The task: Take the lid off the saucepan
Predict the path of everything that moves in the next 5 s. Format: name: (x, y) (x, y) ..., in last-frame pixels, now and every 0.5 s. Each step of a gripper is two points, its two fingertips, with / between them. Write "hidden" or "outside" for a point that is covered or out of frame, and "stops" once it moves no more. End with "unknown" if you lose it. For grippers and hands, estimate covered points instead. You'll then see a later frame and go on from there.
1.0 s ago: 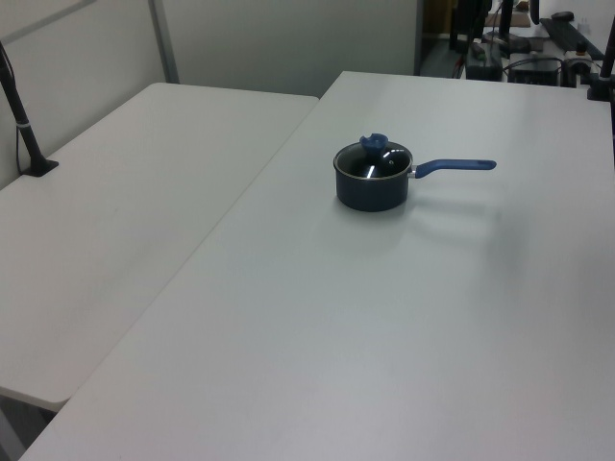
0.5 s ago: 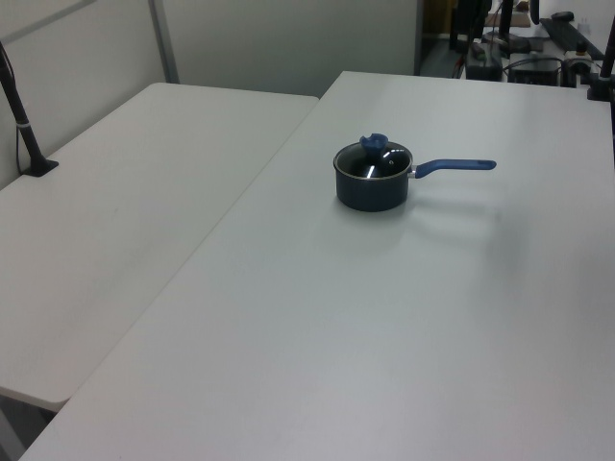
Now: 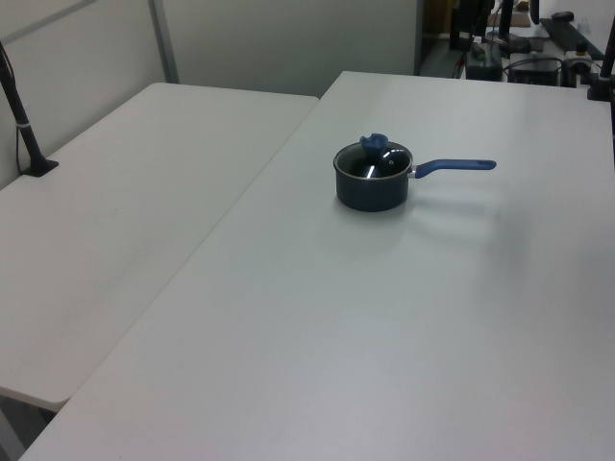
glass lid with blue knob: (373, 158) (373, 158) (373, 158) (373, 158) (373, 158) (372, 157) (382, 148) (421, 156) (451, 191) (464, 222) (469, 239)
gripper: (479, 36)/(465, 51) (436, 52)/(406, 61) (395, 110)/(358, 114) (391, 137)/(355, 145) (390, 145)/(357, 153) (386, 147)/(361, 154) (390, 134)/(368, 144) (433, 131)/(416, 146) (468, 172)/(459, 192) (484, 201)/(478, 222) (480, 211)/(471, 239)

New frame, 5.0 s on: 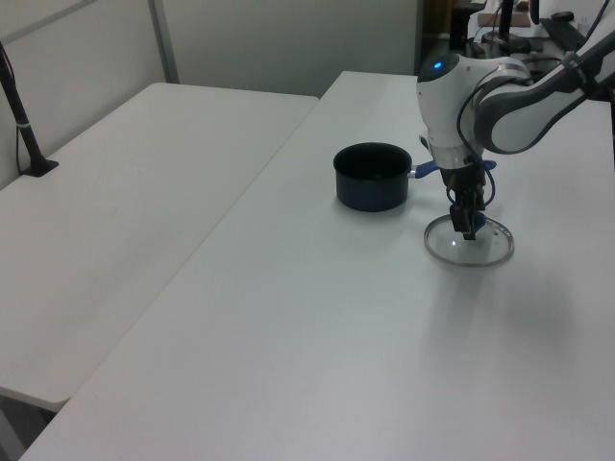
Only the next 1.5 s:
gripper: (480, 213)/(472, 239) (468, 181)/(455, 211) (460, 103)/(436, 125) (476, 54)/(452, 70)

